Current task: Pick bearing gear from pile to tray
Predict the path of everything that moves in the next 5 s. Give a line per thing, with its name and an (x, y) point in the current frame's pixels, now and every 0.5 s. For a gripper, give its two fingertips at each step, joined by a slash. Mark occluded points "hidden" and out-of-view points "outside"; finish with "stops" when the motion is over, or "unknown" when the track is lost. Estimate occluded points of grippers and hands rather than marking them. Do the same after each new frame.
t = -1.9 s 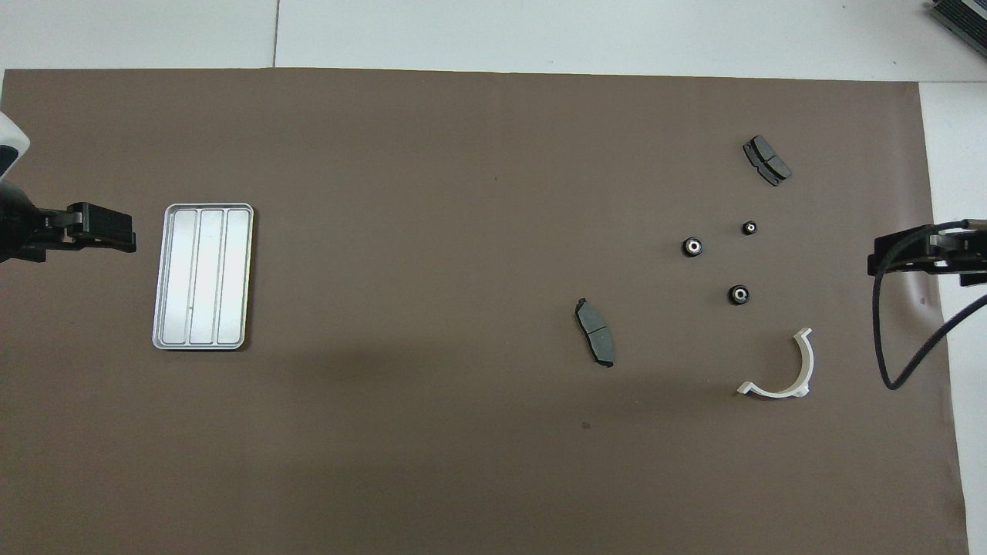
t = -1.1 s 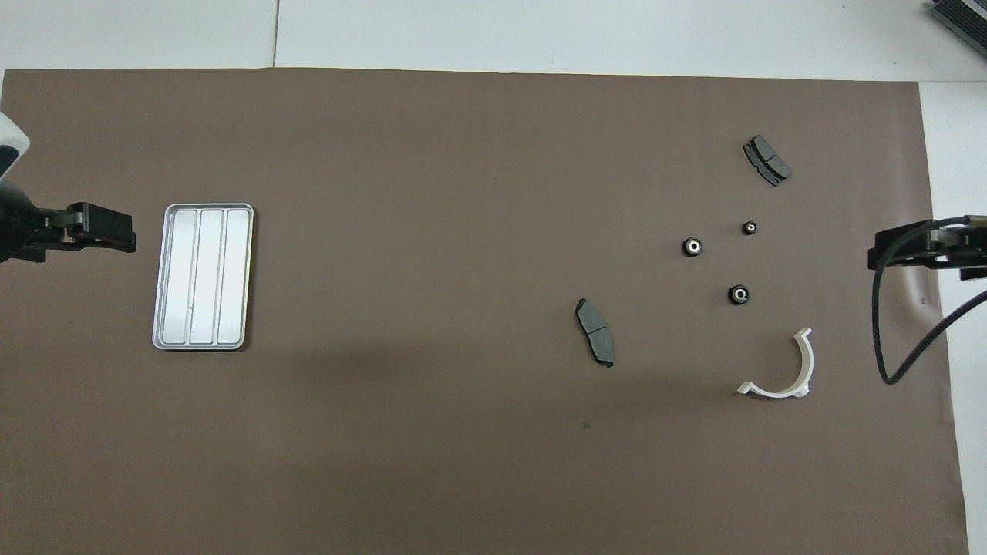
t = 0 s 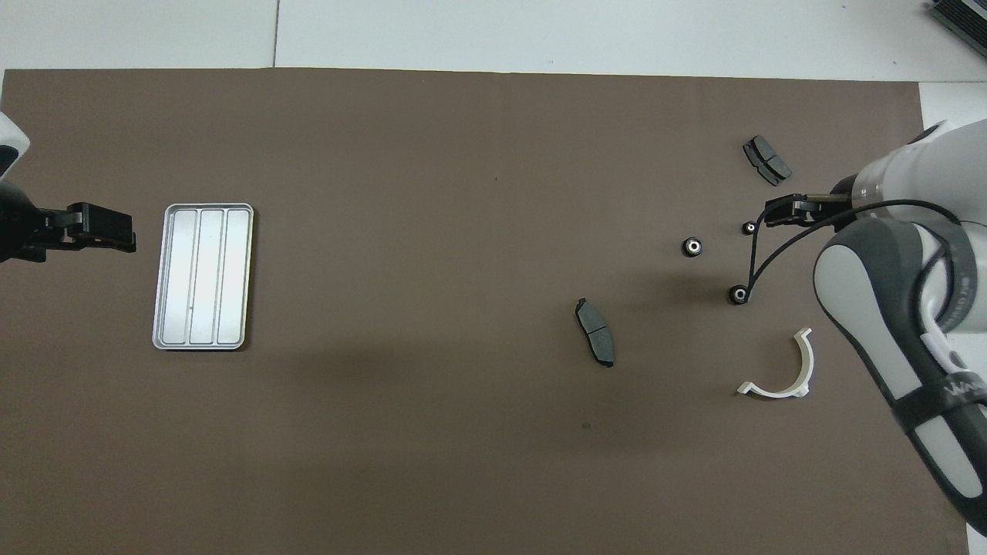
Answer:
robot's right gripper: (823, 223)/(762, 219) (783, 218)/(730, 215) (772, 228)/(728, 226) (774, 230)/(738, 228) (768, 233)/(739, 231) (759, 233)/(746, 232) (762, 219)/(749, 219) (666, 210)/(652, 207) (537, 246)/(524, 241) (478, 290)/(466, 284) (477, 290)/(443, 274)

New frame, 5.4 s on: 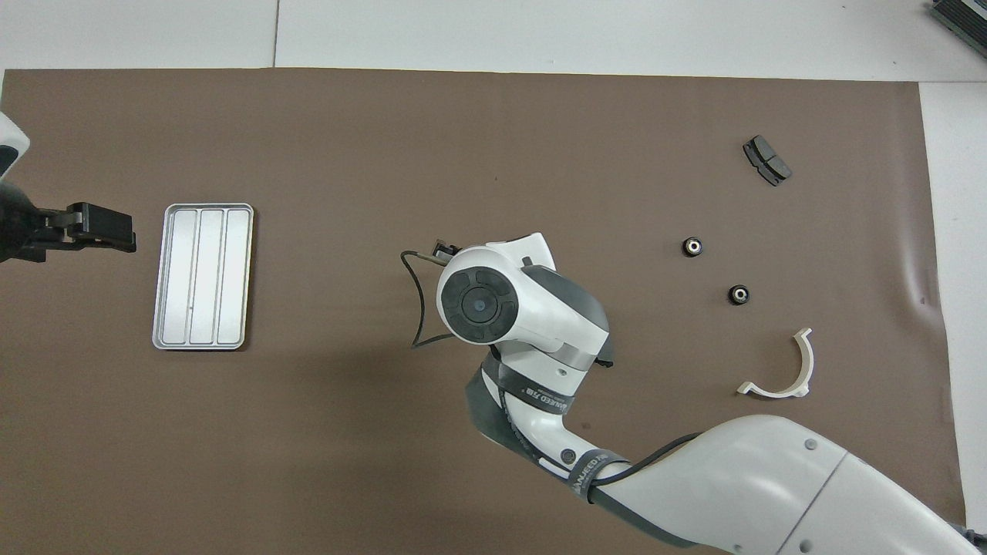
small black bearing gear: hidden (458, 281) (458, 281) (458, 281) (458, 281) hidden hidden hidden hidden (326, 224) (233, 244)
black bearing gear: (692, 247) hidden hidden hidden hidden hidden (692, 247) (692, 243) (678, 233) (660, 225) hidden
robot's left gripper: (125, 241)/(38, 250) (130, 240)/(43, 250) (220, 227)/(142, 229) (375, 233)/(310, 232) (458, 230)/(401, 230) (476, 262)/(424, 260) (477, 282)/(441, 280) (463, 281)/(450, 281) (455, 275)/(441, 275) (297, 217)/(282, 218) (229, 254)/(215, 252)
robot's right gripper: (527, 265)/(475, 244) (646, 219)/(588, 216) (714, 212)/(665, 232) (719, 228)/(676, 250) (715, 232)/(672, 255) (716, 241)/(681, 258) (713, 245)/(685, 257) (705, 249)/(690, 256) (711, 235)/(695, 239) (629, 239)/(610, 237) (528, 277)/(510, 272)

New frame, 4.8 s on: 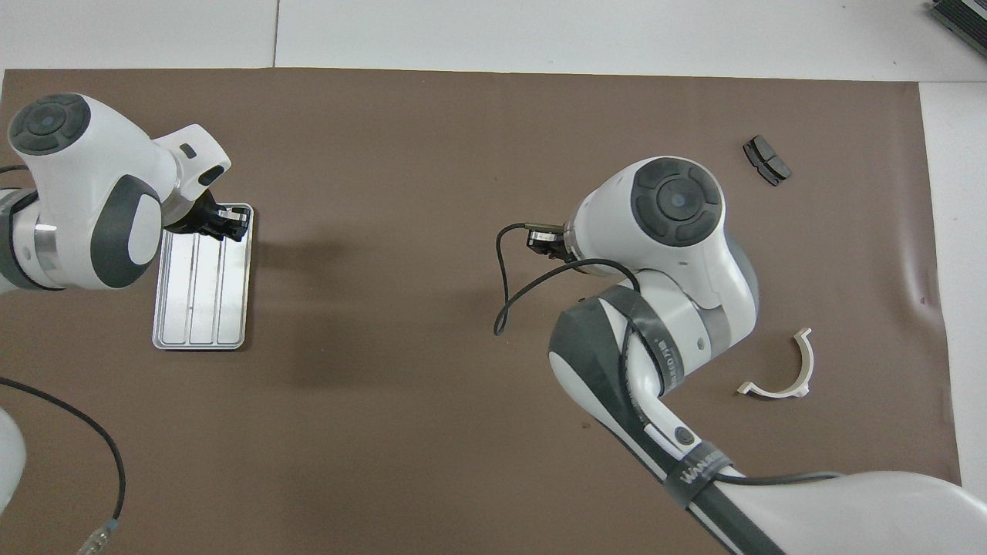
small black bearing gear: (237, 230) (227, 264) (224, 264) (224, 264) hidden (224, 264) (224, 264) (224, 264) (224, 264) hidden (224, 264)
black bearing gear: hidden hidden hidden hidden (473, 290) (473, 290) (473, 290) hidden hidden (352, 220) (236, 251)
robot's left gripper: (234, 233)/(220, 233) (226, 263)/(209, 261) (242, 242)/(186, 237) (321, 228)/(266, 229) (436, 242)/(386, 243) (484, 268)/(440, 265) (491, 283)/(452, 280) (486, 287)/(461, 284) (482, 286)/(463, 284) (369, 229)/(349, 230) (226, 249)/(205, 246)
robot's right gripper: (571, 256)/(552, 252) (491, 293)/(474, 287) (481, 297)/(465, 292) (511, 287)/(465, 273) (623, 236)/(563, 228) (734, 219)/(675, 232) (764, 252)/(719, 275) (757, 281)/(713, 304) (757, 289)/(717, 312) (752, 291)/(728, 303) (751, 289)/(730, 300)

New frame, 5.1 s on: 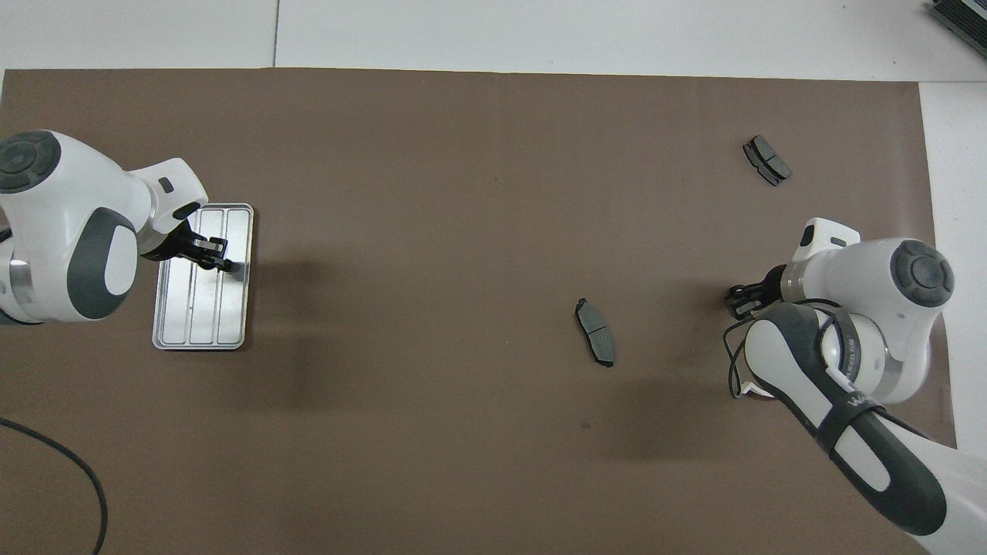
black bearing gear: (217, 256) (196, 284) (197, 287) hidden hidden hidden hidden (197, 287) stops
black bearing gear: (739, 294) (736, 284) (680, 270) (611, 268) hidden hidden hidden (486, 310) (486, 310) hidden hidden
robot's left gripper: (217, 257)/(197, 253) (210, 283)/(175, 275) (245, 260)/(189, 250) (323, 253)/(266, 252) (336, 238)/(278, 243) (355, 223)/(299, 232) (439, 219)/(383, 228) (494, 251)/(440, 254) (504, 293)/(456, 292) (500, 303)/(461, 302) (490, 303)/(471, 302)
robot's right gripper: (751, 289)/(730, 300) (749, 286)/(732, 293) (707, 260)/(686, 261) (578, 282)/(558, 278) (507, 304)/(488, 298) (502, 311)/(474, 303) (554, 287)/(499, 272) (681, 239)/(618, 235) (784, 228)/(717, 221) (931, 253)/(852, 242) (981, 269)/(897, 260)

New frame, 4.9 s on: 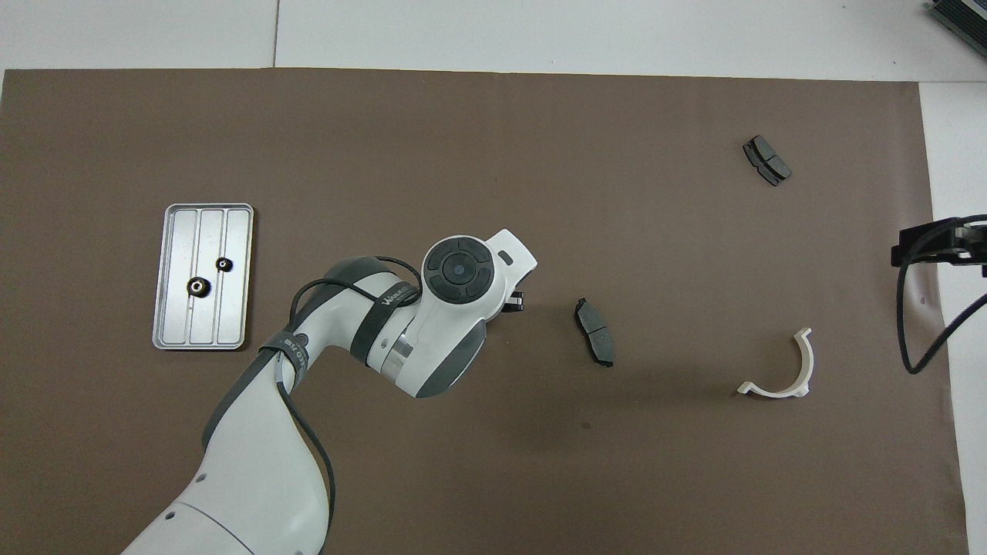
black bearing gear: hidden hidden (384, 226) (231, 225) (197, 239) stops
robot's left gripper: (490, 303)/(471, 302) (488, 302)/(469, 301) (362, 220)/(342, 222) (229, 228)/(209, 227) (201, 234)/(182, 232) (207, 228)/(154, 223) (127, 224)/(55, 218) (80, 270)/outside (180, 282)/(95, 271) (128, 261)/(42, 256) (110, 259)/(21, 256)

